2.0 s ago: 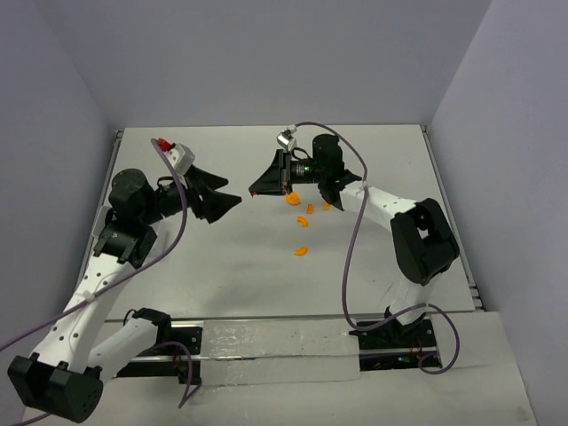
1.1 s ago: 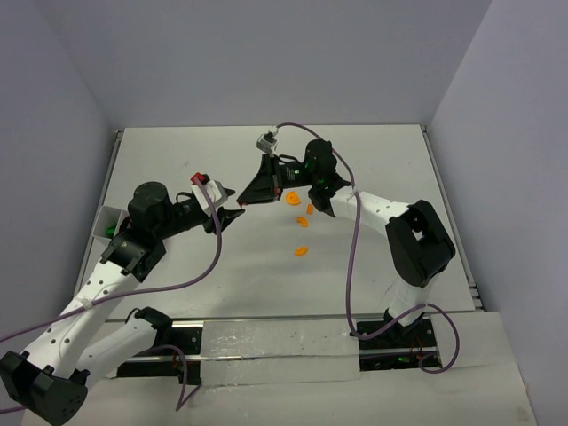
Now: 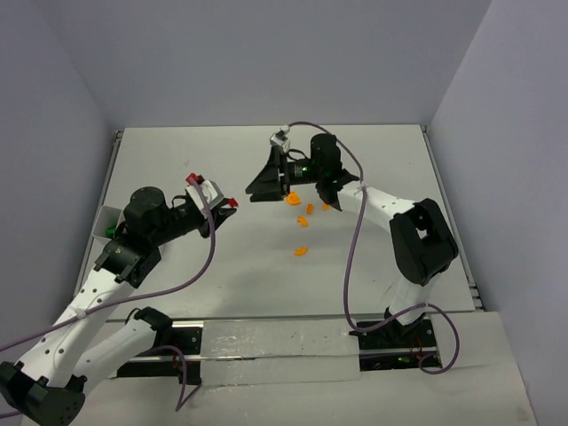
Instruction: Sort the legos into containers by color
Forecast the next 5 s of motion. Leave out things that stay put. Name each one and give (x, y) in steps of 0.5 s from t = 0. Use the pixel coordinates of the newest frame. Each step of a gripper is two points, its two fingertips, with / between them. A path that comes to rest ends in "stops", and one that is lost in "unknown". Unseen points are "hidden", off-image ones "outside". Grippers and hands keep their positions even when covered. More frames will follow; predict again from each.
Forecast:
small red lego: (233, 203) hidden hidden hidden hidden (134, 228) (134, 228) hidden (134, 228) (134, 228) hidden
round orange lego: (293, 198) (293, 198) (293, 198) (293, 198) (293, 198) (293, 198) (293, 198) (293, 198) (293, 198) (294, 195) (258, 195)
robot's left gripper: (232, 201)/(236, 208) (163, 214)/(169, 217) (121, 215)/(128, 217) (121, 220)/(128, 222) (119, 222)/(129, 225) (121, 220)/(133, 223) (179, 182)/(193, 190) (271, 187)/(281, 190) (282, 195)/(289, 196) (288, 194)/(289, 194) (287, 196)/(287, 196)
robot's right gripper: (246, 190)/(250, 198) (273, 173)/(289, 172) (278, 181)/(295, 178) (278, 181)/(295, 178) (278, 180)/(295, 178) (278, 181)/(295, 179) (294, 190)/(313, 184) (332, 189)/(354, 187) (356, 190)/(379, 191) (362, 192)/(385, 193) (365, 193)/(388, 193)

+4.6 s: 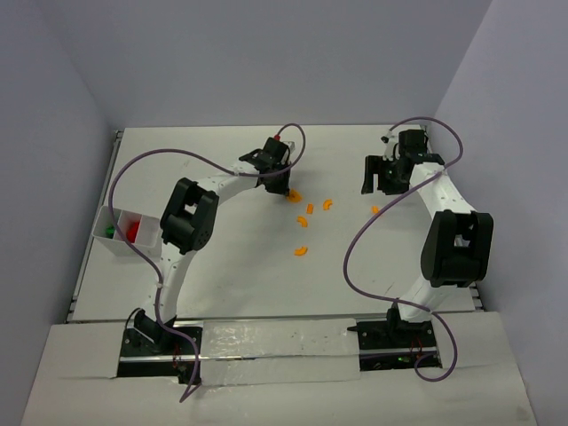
round orange lego: (294, 195) (249, 195) (204, 194) (171, 209) hidden hidden (152, 240) stops
curved orange lego: (377, 211) (377, 211) (377, 211) (377, 211) (377, 211) (377, 211) (377, 211) (377, 211) (376, 211) (340, 210) (280, 205)
robot's left gripper: (288, 194)/(288, 194) (283, 197)/(283, 197) (213, 174)/(213, 174) (148, 209)/(148, 209) (137, 218)/(137, 218) (135, 216)/(141, 220) (156, 193)/(172, 205) (170, 197)/(186, 209) (172, 198)/(188, 209) (192, 200)/(217, 206) (229, 207)/(238, 199)
robot's right gripper: (363, 192)/(386, 193) (365, 193)/(388, 193) (367, 198)/(390, 195) (367, 200)/(390, 198) (369, 201)/(391, 198) (370, 203)/(393, 199) (378, 205)/(395, 198) (374, 216)/(387, 209) (376, 216)/(381, 212) (352, 210)/(354, 207) (268, 216)/(269, 212)

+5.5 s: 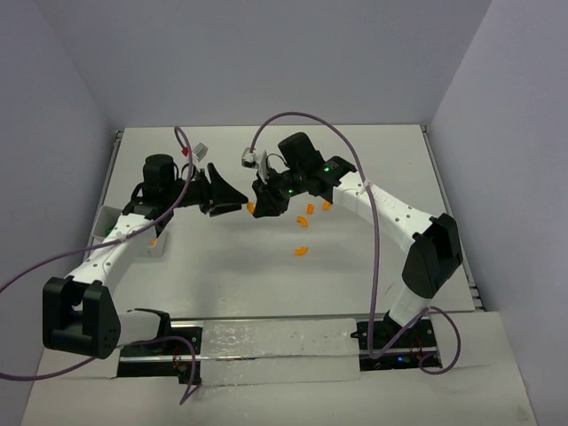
curved orange lego: (251, 209) (249, 209) (225, 210) (171, 212) (149, 224) hidden hidden hidden hidden hidden hidden
curved orange lego: (301, 251) (301, 251) (301, 251) (301, 251) (301, 251) (301, 251) (301, 251) hidden hidden hidden (278, 233)
robot's left gripper: (242, 206)/(248, 198) (247, 207)/(251, 202) (241, 205)/(241, 204) (166, 211)/(167, 212) (144, 223)/(145, 223) (138, 222)/(154, 226) (145, 206)/(164, 211) (154, 204)/(174, 209) (156, 204)/(176, 208) (157, 205)/(176, 210) (192, 205)/(205, 203)
robot's right gripper: (254, 215)/(255, 211) (251, 213)/(253, 209) (247, 222)/(255, 201) (271, 228)/(284, 207) (286, 228)/(300, 207) (296, 232)/(308, 212) (308, 246)/(310, 231) (300, 260)/(294, 243) (304, 266)/(297, 249) (303, 259)/(299, 252) (274, 232)/(274, 226)

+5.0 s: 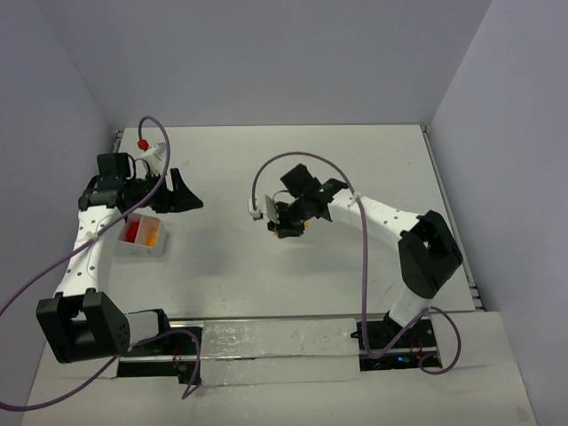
curved orange lego: (278, 233) (248, 212) (240, 207) (237, 207) (230, 203) (196, 193) (154, 219) (151, 226) (153, 235) stops
robot's left gripper: (188, 203)/(203, 202) (220, 206)/(226, 199) (234, 204)/(238, 197) (239, 204)/(240, 200) (240, 203)/(240, 202) (192, 187)/(193, 187) (150, 214)/(151, 214) (143, 221)/(154, 223) (142, 187)/(163, 191) (159, 179)/(180, 182) (161, 179)/(182, 180)
robot's right gripper: (279, 237)/(279, 231) (244, 210)/(245, 204) (239, 215)/(241, 210) (237, 211)/(239, 206) (235, 211)/(240, 198) (245, 217)/(257, 193) (266, 211)/(282, 190) (281, 209)/(298, 189) (304, 205)/(319, 192) (304, 219)/(316, 212) (302, 227)/(314, 220)

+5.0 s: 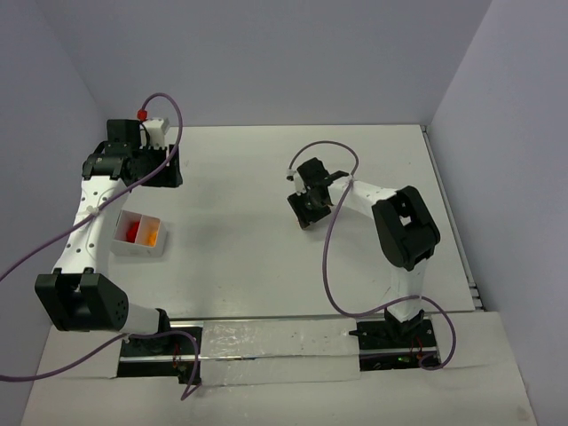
curved orange lego: (303, 221) (290, 210) (278, 199) (248, 207) (239, 214) (233, 215) (193, 206) (151, 225) (153, 231) stops
robot's left gripper: (161, 179)/(182, 180) (161, 181)/(183, 182) (194, 192)/(214, 191) (229, 208)/(235, 204) (236, 214)/(240, 210) (239, 214)/(239, 214) (190, 203)/(190, 203) (144, 219)/(144, 219) (139, 219)/(150, 223) (140, 201)/(156, 206) (146, 200)/(161, 203)
robot's right gripper: (302, 227)/(314, 220) (304, 223)/(309, 220) (287, 206)/(290, 203) (249, 214)/(251, 210) (243, 215)/(245, 211) (242, 220)/(245, 214) (259, 216)/(275, 194) (280, 205)/(299, 188) (289, 201)/(309, 186) (318, 193)/(339, 187) (328, 198)/(349, 197)

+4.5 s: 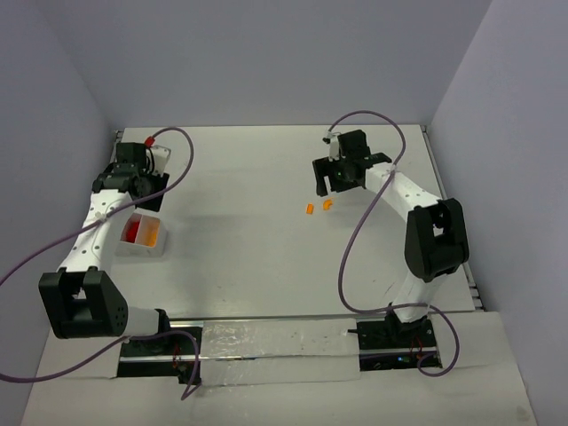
curved orange lego: (328, 204) (328, 204) (328, 204) (328, 205) (329, 209) (302, 211) (252, 207) (245, 206) (243, 207) (230, 208) (176, 210)
robot's left gripper: (140, 201)/(156, 206) (146, 200)/(161, 203) (147, 200)/(162, 203) (147, 200)/(162, 203) (156, 196)/(176, 200) (194, 192)/(210, 192) (224, 204)/(229, 197) (239, 202)/(243, 196) (246, 203)/(248, 201) (231, 200)/(232, 199) (164, 203)/(166, 203)
robot's right gripper: (318, 193)/(340, 187) (328, 198)/(349, 197) (318, 206)/(338, 204) (322, 207)/(334, 206) (327, 209)/(331, 209) (310, 207)/(314, 206) (253, 214)/(256, 211) (245, 214)/(247, 210) (244, 213)/(247, 210) (239, 221)/(256, 202) (274, 207)/(295, 194)

